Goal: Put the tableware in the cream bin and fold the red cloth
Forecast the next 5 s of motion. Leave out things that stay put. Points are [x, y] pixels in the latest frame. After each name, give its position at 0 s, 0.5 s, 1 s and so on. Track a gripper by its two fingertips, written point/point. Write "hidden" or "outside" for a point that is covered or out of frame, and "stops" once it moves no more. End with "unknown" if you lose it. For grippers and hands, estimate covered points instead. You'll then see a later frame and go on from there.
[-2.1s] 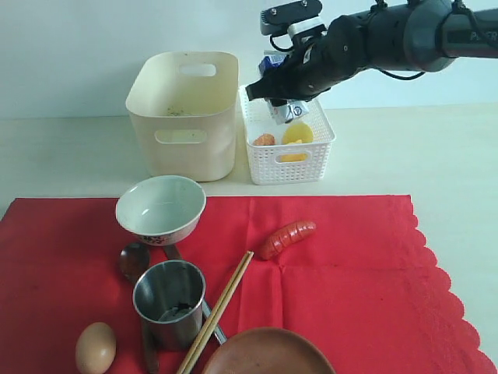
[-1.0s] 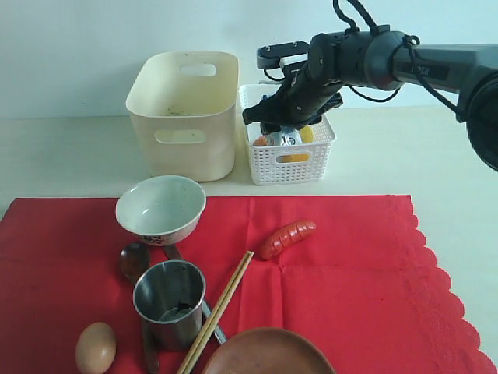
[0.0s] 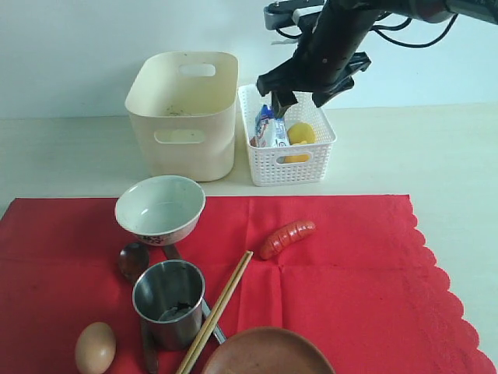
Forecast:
red sausage: [287, 238] [287, 238] [287, 238] [287, 238] [287, 238] [287, 238] [283, 223] [291, 151] [301, 99] [296, 115] [294, 127]
robot's right gripper: [274, 115]/[314, 105] [283, 150]/[324, 139] [284, 191]/[319, 175] [292, 236]/[297, 203] [297, 255]/[287, 215] [290, 256]/[283, 216] [286, 243]/[287, 223] [282, 172]/[301, 162] [297, 108]/[317, 104] [288, 126]/[305, 123] [279, 111]/[316, 104]

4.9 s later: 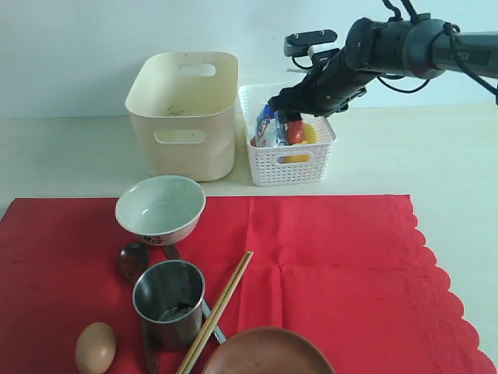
brown egg: [96, 348] [96, 348] [96, 348] [96, 348] [96, 348] [96, 348] [96, 348] [96, 348] [96, 348] [96, 349] [86, 340]
robot's right gripper: [280, 119]/[313, 113] [289, 83]/[330, 76] [291, 146]/[335, 133] [191, 267]/[238, 239] [183, 275]/[229, 247] [183, 241]/[226, 210] [163, 255]/[205, 221] [150, 220]/[194, 190] [124, 281]/[164, 237] outside/[103, 323] outside/[108, 327]

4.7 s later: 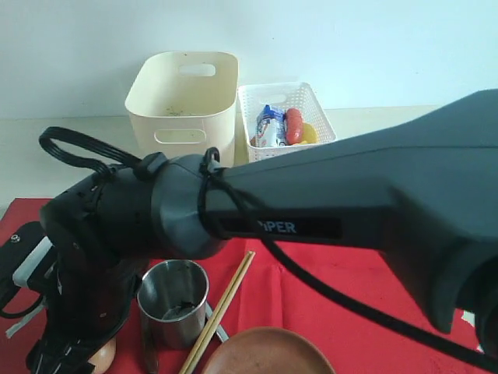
brown egg: [96, 350] [78, 332] [66, 292] [103, 185] [216, 97] [286, 102] [303, 103] [293, 101] [274, 111] [258, 124] [257, 124]
robot's right gripper: outside/[101, 317] outside/[110, 330] [42, 340]/[79, 288] [72, 207]/[114, 161] [209, 102]/[247, 78] [292, 96]/[328, 85] [280, 123]/[311, 114] [274, 89]/[303, 82] [274, 98]/[313, 88] [317, 126]/[339, 121] [333, 165]/[356, 157]

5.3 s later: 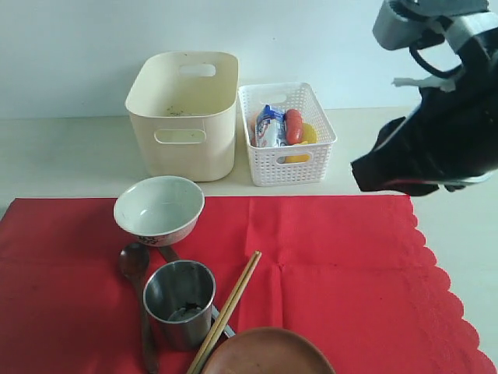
steel cup: [180, 304] [180, 304] [180, 304] [180, 304] [181, 304] [182, 305] [180, 233] [178, 135] [178, 59] [185, 34] [186, 70]
robot's right gripper: [355, 181]/[381, 171] [336, 274]/[356, 258] [276, 317]/[303, 291] [224, 269]/[257, 246] [189, 266]/[225, 238] [191, 286]/[223, 259] [204, 277]/[207, 275] [172, 141]/[174, 139] [213, 28]/[216, 28] [203, 27]/[205, 26] [199, 59]/[201, 59]

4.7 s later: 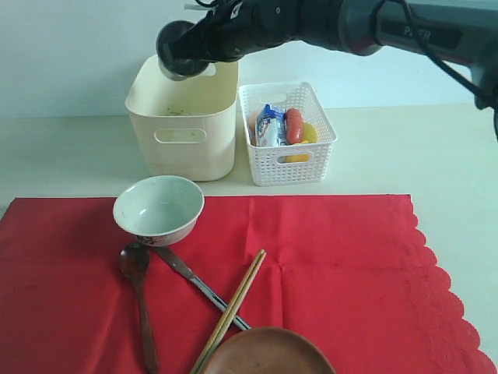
steel cup: [183, 51] [189, 88] [184, 140] stops
robot's right gripper: [199, 45]/[201, 45] [202, 82]/[204, 81] [195, 113]/[217, 105] [183, 49]/[226, 36] [204, 38]/[252, 23] [247, 71]/[298, 52] [250, 132]/[302, 118] [300, 331]/[340, 301] [313, 372]/[357, 348] outside/[346, 360] outside/[329, 371]

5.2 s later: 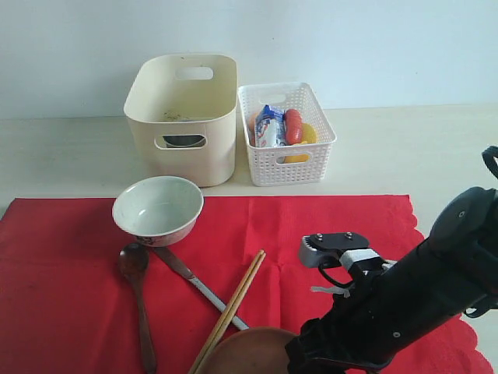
brown plate: [264, 366] [256, 367] [266, 355] [228, 240] [195, 132] [186, 65] [190, 83] [189, 123] [188, 133] stops
robot's right gripper: outside/[326, 372] outside [302, 326]/[308, 323] [289, 232]/[295, 230] [228, 86]/[235, 86] [231, 34]/[236, 35] [225, 70]/[229, 71] [212, 81]/[237, 86] [200, 40]/[231, 48] [196, 127]/[225, 133] [151, 214]/[182, 207]

